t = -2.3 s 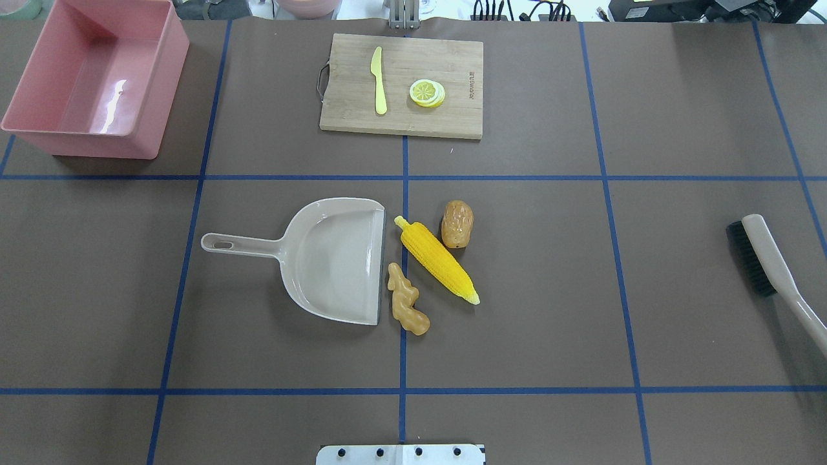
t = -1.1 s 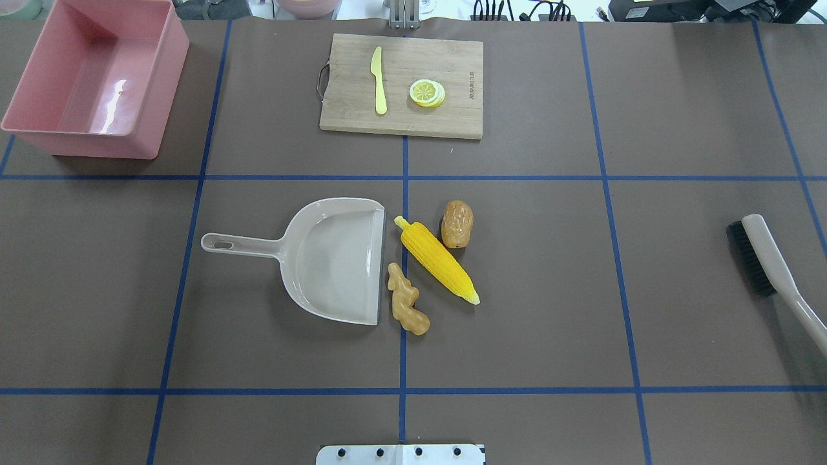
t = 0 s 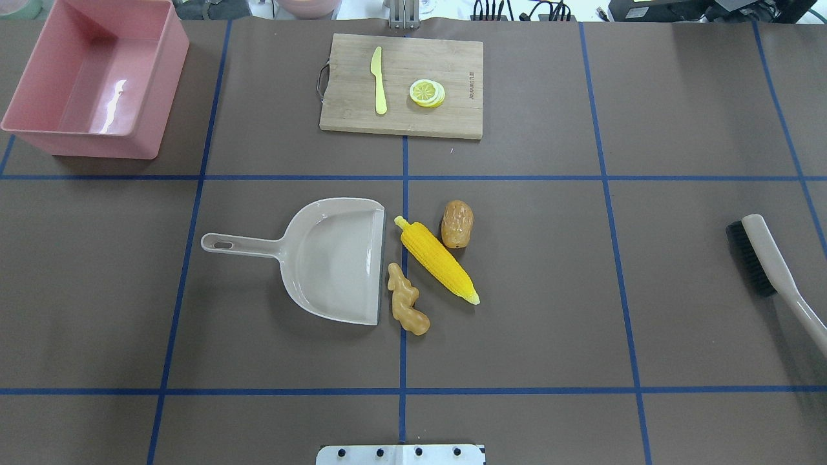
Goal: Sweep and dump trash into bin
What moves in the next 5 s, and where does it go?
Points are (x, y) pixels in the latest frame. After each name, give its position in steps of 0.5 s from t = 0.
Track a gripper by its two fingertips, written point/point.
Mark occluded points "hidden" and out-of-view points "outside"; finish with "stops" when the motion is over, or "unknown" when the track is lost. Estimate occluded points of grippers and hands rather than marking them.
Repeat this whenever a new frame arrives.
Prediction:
robot's left gripper: outside outside (67, 131)/(88, 167) (148, 141)/(156, 185) (217, 176)/(214, 226) (251, 181)/(248, 233) (250, 191)/(244, 244) (250, 198)/(244, 249) (250, 198)/(244, 249) (250, 200)/(244, 249) (270, 208)/(269, 255)
robot's right gripper: outside outside outside outside (814, 243)/outside (808, 281)/outside (798, 305)/outside (800, 317)/outside (794, 327)/outside (794, 329)/outside (790, 337)/outside

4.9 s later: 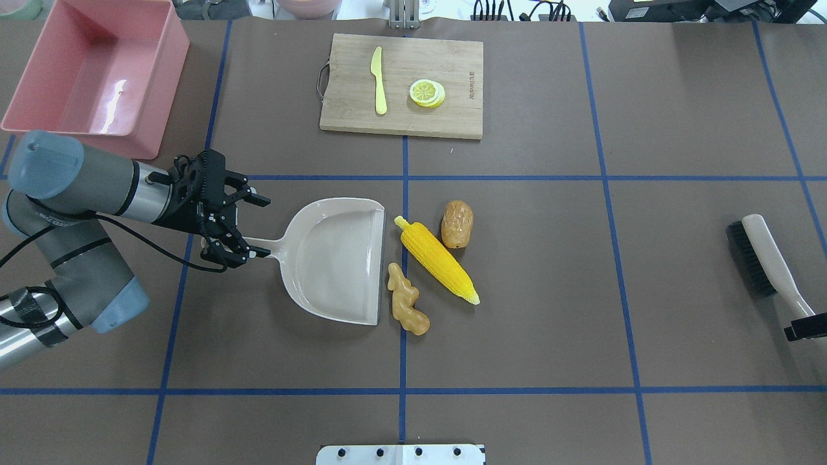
white brush with black bristles: (773, 274) (773, 274) (774, 275) (760, 276) (683, 265) (597, 262) (541, 273) (512, 290) (479, 298) (446, 300) (420, 298)
yellow corn cob: (437, 260) (437, 260) (437, 260) (437, 260) (437, 260) (437, 260) (437, 260) (437, 260) (429, 262) (414, 266) (393, 268)
ginger root: (407, 301) (407, 301) (407, 301) (407, 301) (407, 301) (407, 301) (407, 301) (407, 301) (405, 302) (400, 305) (387, 312)
robot's left gripper: (268, 206)/(267, 253) (268, 215)/(267, 261) (264, 225)/(263, 270) (270, 234)/(268, 279) (280, 246)/(278, 291) (283, 247)/(280, 293) (282, 245)/(281, 290) (280, 242)/(282, 286) stops
robot's right gripper: (790, 335)/outside (791, 342)/outside (810, 348)/(826, 346) (802, 351)/(816, 348) (719, 335)/(732, 332) (615, 334)/(630, 332) (544, 349)/(560, 346) (531, 361)/(547, 357) (495, 377)/(511, 374) (458, 375)/(475, 372) (430, 373)/(447, 370)

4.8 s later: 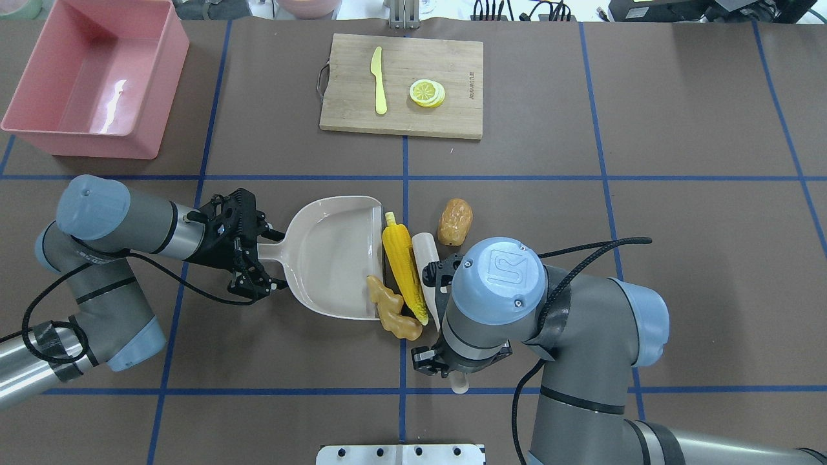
white brush with black bristles: (432, 298) (405, 297) (380, 294) (369, 271) (386, 235) (444, 200) (500, 191) (500, 209) (473, 227) (446, 244) (420, 254)
yellow corn cob: (404, 267) (377, 268) (348, 265) stops
ginger root: (393, 310) (378, 313) (357, 309) (346, 311) stops
brown potato: (454, 222) (454, 222) (454, 222) hidden hidden hidden (454, 222) (446, 225) (429, 230) (412, 236) (393, 238)
robot's right gripper: (442, 373)/(459, 371) (411, 372)/(428, 369) (385, 370)/(402, 367) (365, 356)/(382, 354) (382, 318)/(399, 317) (450, 274)/(466, 272) (521, 249)/(537, 247) (514, 283)/(529, 279) (485, 305)/(500, 301) (452, 316)/(468, 314) (420, 322)/(435, 321)

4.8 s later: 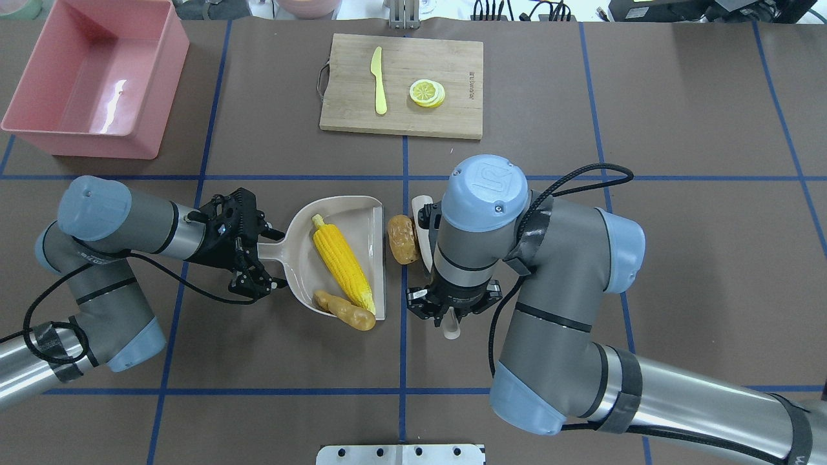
white dustpan: (322, 257) (322, 257) (322, 257) (322, 257) (322, 256) (326, 254) (329, 252) (331, 251) (334, 248) (337, 230) (321, 172)
white brush with black bristles: (430, 254) (406, 254) (381, 253) (368, 245) (397, 220) (507, 186) (624, 169) (719, 170) (762, 195) (753, 228) (739, 249)
yellow corn cob: (344, 265) (342, 265) (340, 265) (339, 265) (339, 265) (344, 263) (348, 260) (350, 257) (354, 255) (358, 237) (343, 182)
ginger root: (345, 310) (345, 310) (345, 310) (345, 310) (346, 309) (353, 307) (360, 303) (365, 300) (370, 299) (376, 285) (367, 227)
brown potato: (402, 239) (381, 237) (360, 235) (348, 231) (349, 226) (353, 223) (355, 221) (357, 219) (360, 216) (365, 195) (343, 142)
robot's left gripper: (282, 240)/(285, 284) (281, 240)/(284, 284) (281, 240)/(284, 284) (282, 240)/(285, 284) (282, 240)/(285, 284) (286, 244)/(288, 280) (290, 253)/(291, 271) (291, 253)/(292, 270) (293, 252)/(294, 268) (297, 237)/(298, 255) (280, 189)/(283, 209)
robot's right gripper: (435, 322)/(451, 321) (404, 322)/(420, 321) (377, 320)/(393, 319) (359, 317)/(375, 316) (399, 289)/(416, 287) (518, 258)/(535, 255) (652, 231)/(668, 229) (743, 233)/(759, 232) (793, 266)/(809, 266) (772, 301)/(787, 301) (757, 320)/(772, 320)

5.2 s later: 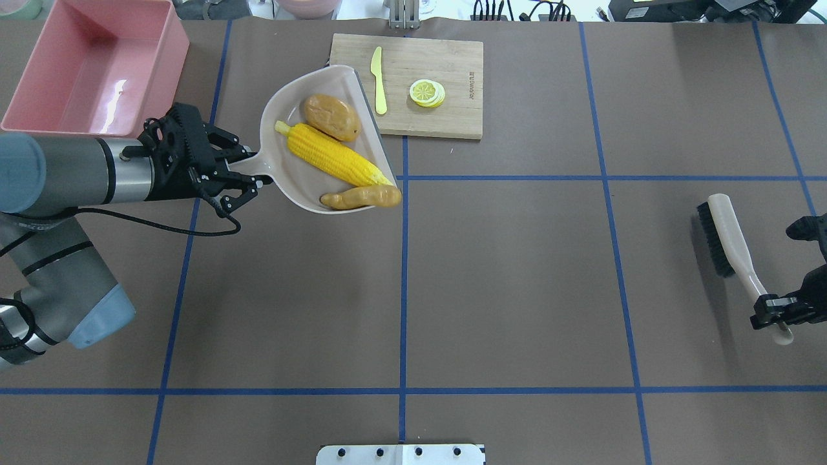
white dustpan: (311, 143) (271, 94) (226, 37) (166, 3) (119, 7) (107, 42) (105, 52) (104, 55) (102, 51) (121, 41) (151, 38)
white brush with black bristles: (735, 254) (730, 261) (726, 265) (725, 269) stops
yellow corn cob: (333, 155) (291, 102) (240, 37) (182, 7) (104, 4) (85, 15) (108, 44) (139, 76) (143, 81) stops
ginger root: (362, 198) (334, 124) (292, 41) (224, 0) hidden hidden hidden hidden (116, 88) stops
brown potato: (329, 118) (280, 66) (221, 11) hidden (71, 4) hidden hidden (62, 114) stops
robot's left gripper: (268, 163)/(275, 182) (240, 130)/(251, 145) (193, 76)/(210, 87) (153, 54)/(170, 57) (111, 48)/(124, 40) (102, 78)/(108, 61) (115, 87)/(115, 66) (115, 69)/(109, 45) (109, 69)/(105, 46) (118, 78)/(123, 62) (130, 88)/(141, 84)
robot's right gripper: (755, 324)/(770, 324) (753, 332)/(768, 332) (752, 337)/(767, 337) (751, 341)/(767, 340) (746, 343)/(780, 340) (747, 335)/(795, 331) (799, 297)/outside outside outside outside outside

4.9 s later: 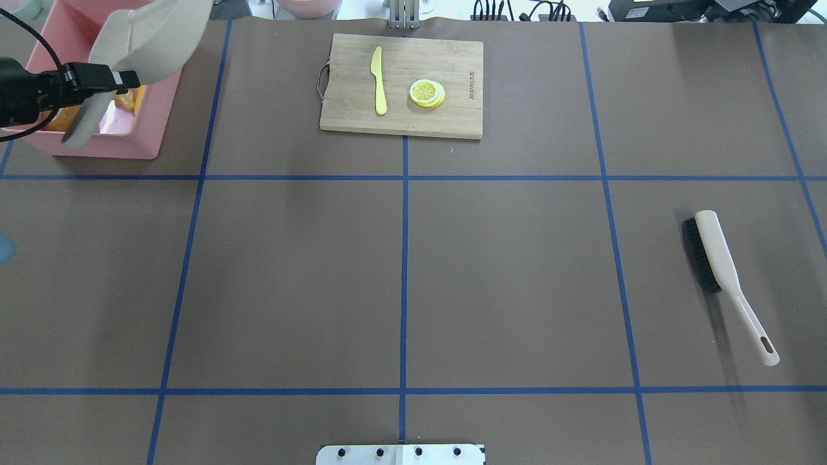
white dustpan: (149, 36) (168, 46) (195, 68) (240, 145) (288, 235) (296, 255) (301, 260) (311, 248) (317, 244) (320, 247) (321, 251)
robot's left gripper: (129, 86)/(139, 80) (133, 88)/(147, 95) (150, 99)/(162, 116) (197, 157)/(204, 175) (247, 239)/(248, 258) (253, 259)/(249, 278) (260, 244)/(255, 262) (271, 233)/(267, 252) (279, 233)/(276, 251) (281, 239)/(278, 256) (282, 243)/(280, 260)

